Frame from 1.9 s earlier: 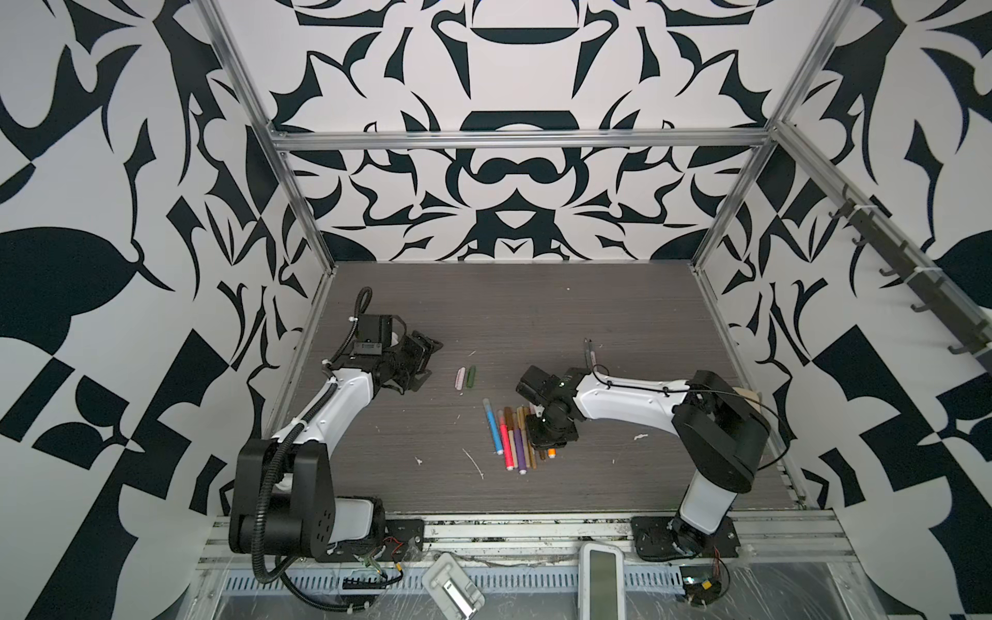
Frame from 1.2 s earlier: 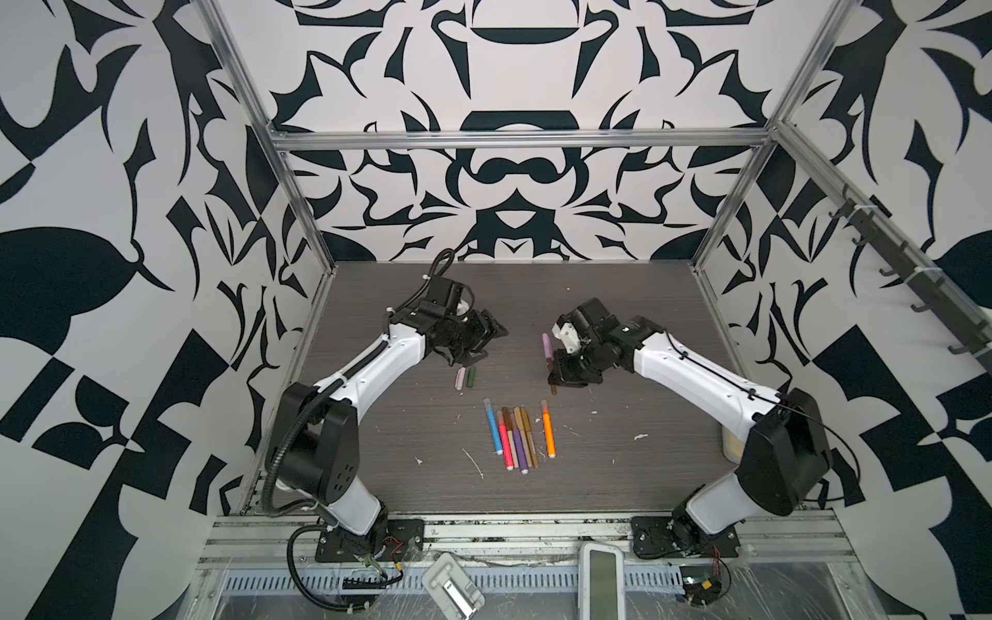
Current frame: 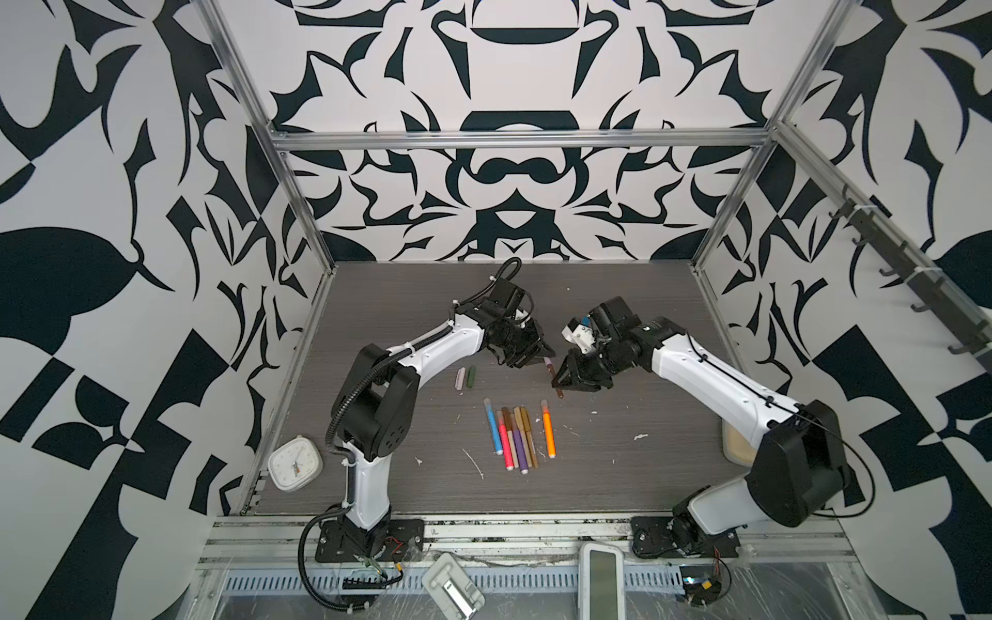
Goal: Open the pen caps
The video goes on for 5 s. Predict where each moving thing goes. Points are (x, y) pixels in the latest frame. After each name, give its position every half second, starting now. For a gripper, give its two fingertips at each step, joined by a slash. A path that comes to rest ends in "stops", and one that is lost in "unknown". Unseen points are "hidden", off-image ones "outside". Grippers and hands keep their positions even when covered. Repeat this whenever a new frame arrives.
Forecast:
brown pen: (555, 378) (555, 377) (544, 403) (558, 415) (563, 419) (560, 415) (561, 415) (590, 386) (609, 365) (603, 363) (598, 363)
pink pen cap: (547, 358) (549, 357) (508, 293) (462, 340) (438, 371) (448, 378) (454, 383) stops
robot's left gripper: (551, 358)/(554, 356) (553, 357)/(556, 354) (513, 292)/(515, 288) (455, 338)/(459, 336) (438, 378)/(442, 377) (450, 381)/(455, 380) (451, 383)/(460, 382) (458, 362)/(467, 360) (457, 348)/(467, 345) (453, 353)/(463, 350) (453, 355)/(462, 352)
robot's right gripper: (553, 385)/(559, 386) (553, 387)/(555, 387) (549, 419)/(551, 419) (564, 434)/(566, 434) (560, 432)/(562, 432) (559, 431)/(560, 431) (560, 431)/(561, 431) (598, 384)/(600, 385) (607, 371)/(609, 372) (602, 371)/(606, 372) (598, 368)/(605, 371)

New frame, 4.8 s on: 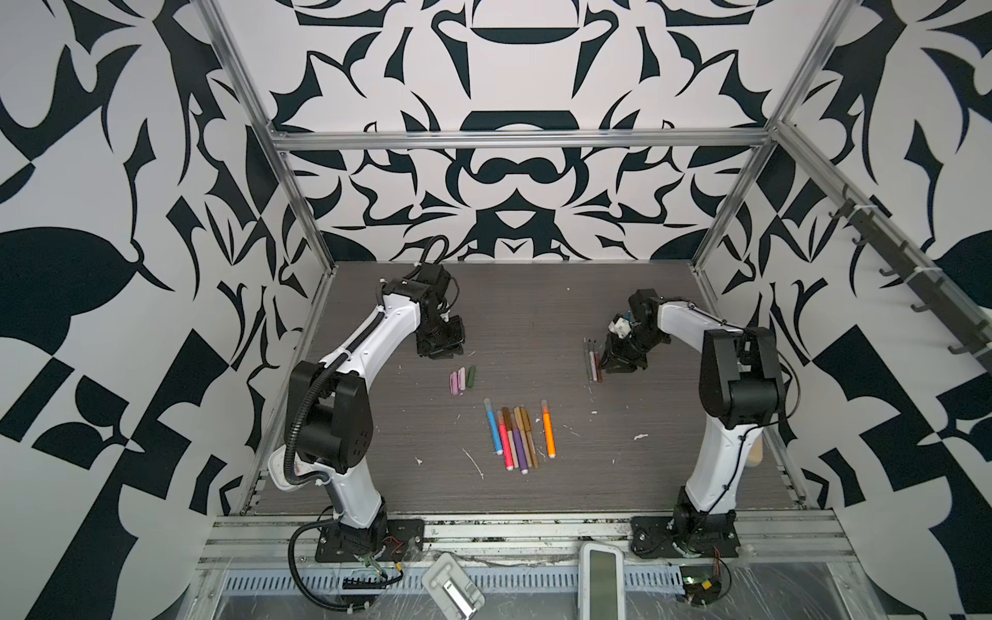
ochre pen: (529, 437) (529, 437) (529, 437) (529, 437) (529, 437) (529, 437) (530, 435) (542, 401) (551, 388) stops
ochre pen cap: (524, 419) (524, 419) hidden hidden hidden hidden (522, 417) (536, 384) (545, 370) stops
robot's left gripper: (453, 355)/(462, 352) (456, 356)/(464, 352) (457, 355)/(474, 343) (440, 325)/(465, 298) (431, 332)/(450, 309) (428, 337)/(445, 314) (428, 340)/(445, 317) (472, 344)/(491, 326) (514, 362)/(536, 348) (529, 370)/(551, 356) (538, 371)/(550, 364)
robot's right gripper: (598, 368)/(605, 371) (599, 373)/(605, 375) (545, 447)/(551, 445) (539, 463)/(545, 461) (533, 463)/(539, 461) (534, 462)/(540, 460) (538, 454)/(541, 453) (546, 421)/(548, 420) (559, 399)/(561, 399) stops

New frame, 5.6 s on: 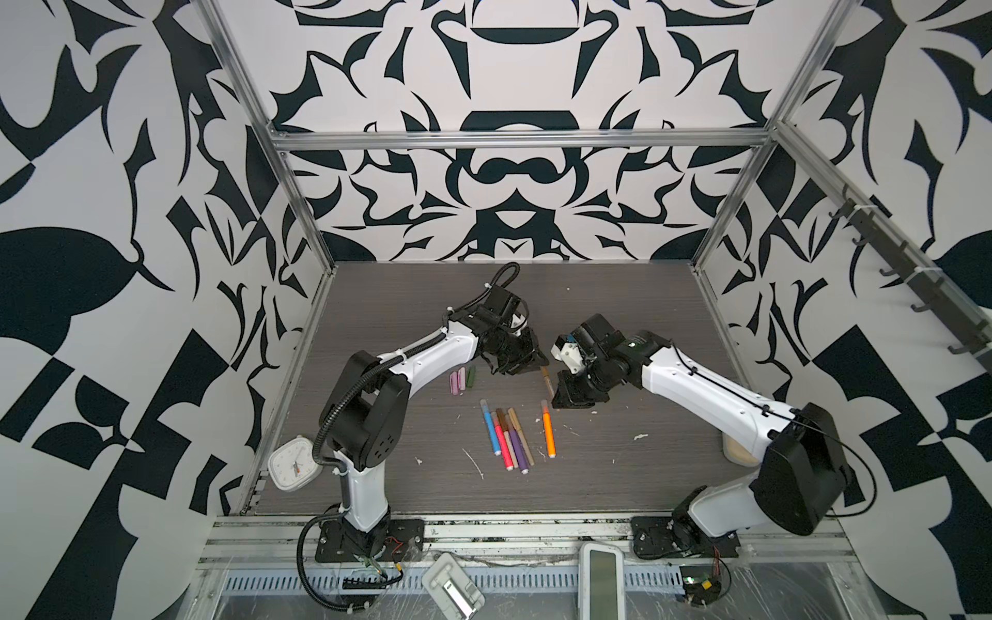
ochre pen: (550, 384) (550, 383) (553, 377) (553, 377) (542, 397) (534, 413) stops
ochre pen cap: (544, 366) (544, 364) (546, 360) (546, 360) (494, 328) (450, 318) (434, 359) (441, 376) (443, 380) stops
robot's left gripper: (544, 367)/(549, 364) (545, 366)/(549, 364) (550, 361)/(554, 358) (545, 359)/(549, 356) (490, 308)/(492, 304) (455, 313)/(458, 310) (431, 363)/(435, 361) (438, 376)/(443, 374) (443, 381)/(448, 380) stops
robot's right gripper: (554, 405)/(556, 404) (551, 399)/(559, 399) (552, 390)/(559, 392) (552, 390)/(554, 390) (529, 393)/(531, 393) (539, 426)/(541, 426) stops

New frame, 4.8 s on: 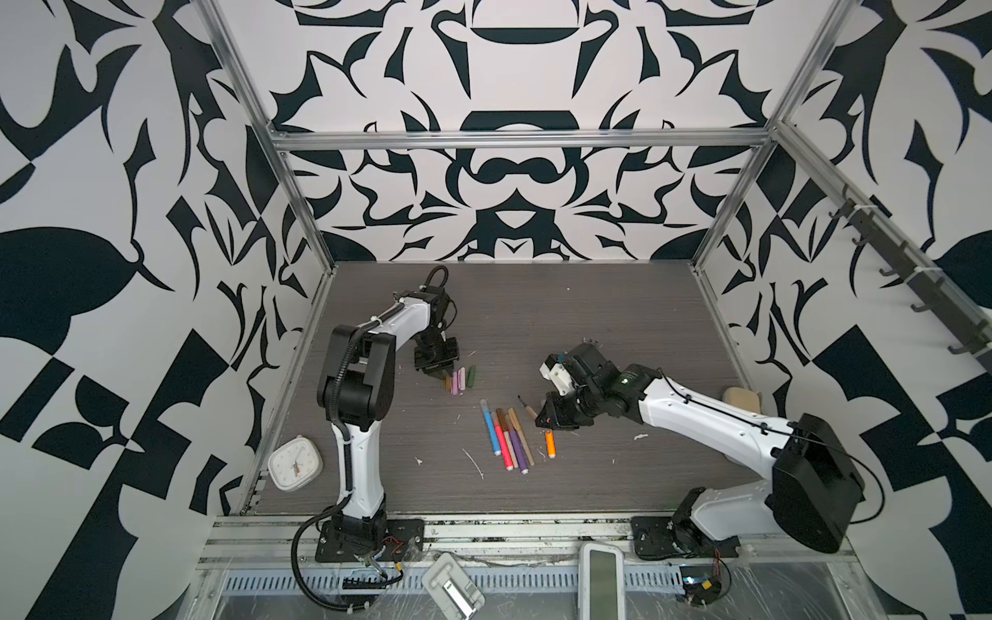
ochre pen: (533, 414) (535, 413) (559, 391) (595, 370) (628, 364) (606, 364) stops
robot's left gripper: (445, 378)/(453, 376) (445, 378)/(453, 376) (447, 370)/(456, 368) (449, 371)/(456, 368) (451, 360)/(458, 357) (447, 356)/(454, 352) (445, 356)/(451, 353) (446, 357)/(452, 353) (443, 380)/(453, 373) (442, 384)/(459, 371) (443, 379)/(461, 365)
robot's right gripper: (537, 424)/(539, 424) (537, 424)/(539, 424) (564, 396)/(566, 396) (611, 374)/(613, 374) (623, 376)/(625, 377) (608, 368)/(610, 369) (600, 362)/(612, 366) (597, 366)/(609, 372) (607, 405)/(619, 409) stops

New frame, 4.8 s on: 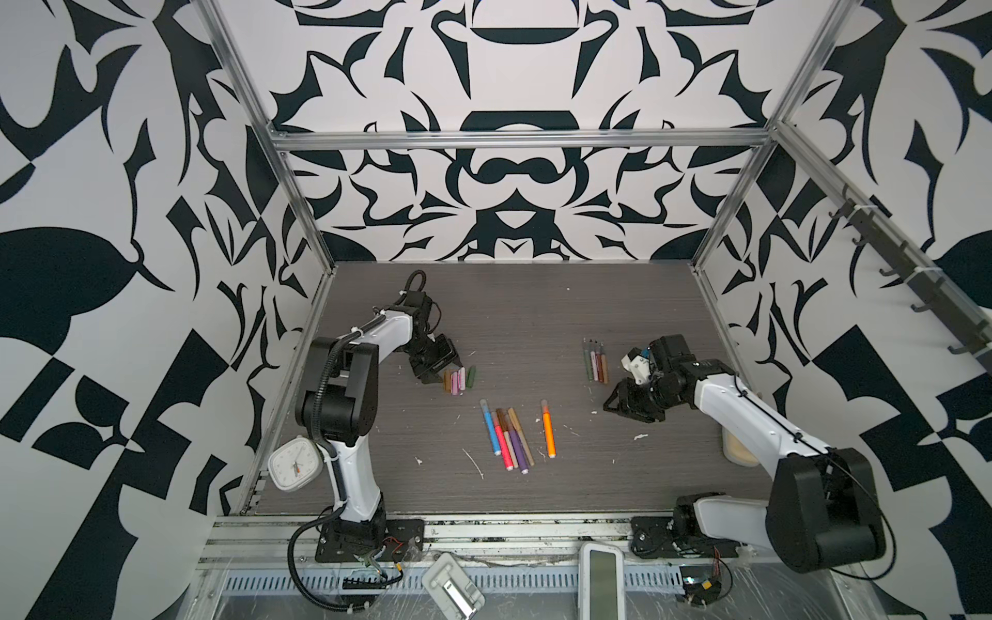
robot's left gripper: (442, 379)/(461, 365) (444, 379)/(462, 365) (446, 379)/(464, 364) (447, 379)/(465, 364) (447, 378)/(465, 363) (448, 377)/(467, 363) (449, 378)/(467, 363) (435, 357)/(455, 343) (460, 368)/(477, 354) (471, 386)/(486, 371) (494, 363)/(506, 343)
robot's right gripper: (604, 408)/(616, 412) (603, 409)/(615, 413) (603, 409)/(615, 413) (603, 408)/(615, 412) (603, 407)/(614, 412) (603, 407)/(615, 412) (603, 407)/(615, 411) (593, 410)/(605, 413) (532, 436)/(541, 435) (529, 450)/(537, 449) (524, 450)/(533, 449)

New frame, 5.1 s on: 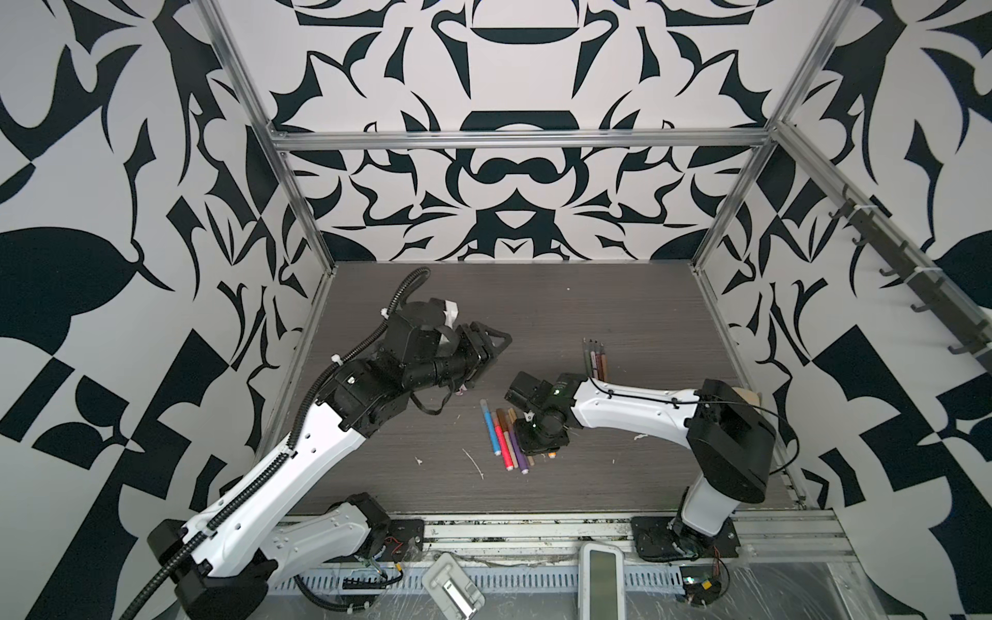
tan pen: (521, 436) (521, 436) (521, 436) (521, 436) hidden (516, 394) stops
robot's left gripper: (497, 357)/(512, 340) (455, 381)/(482, 370) (445, 380)/(470, 367) (453, 380)/(477, 367) (466, 383)/(489, 369) (490, 388)/(510, 373) (494, 384)/(513, 368) (499, 382)/(516, 367) (507, 378)/(516, 369) stops
robot's right gripper: (523, 452)/(533, 450) (524, 456)/(533, 454) (526, 455)/(535, 454) (529, 462)/(536, 461) (532, 443)/(534, 442) (518, 430)/(519, 430) (521, 430)/(523, 429) (516, 426)/(518, 426) (514, 422)/(516, 422) (513, 417)/(515, 417) (507, 413)/(512, 413)

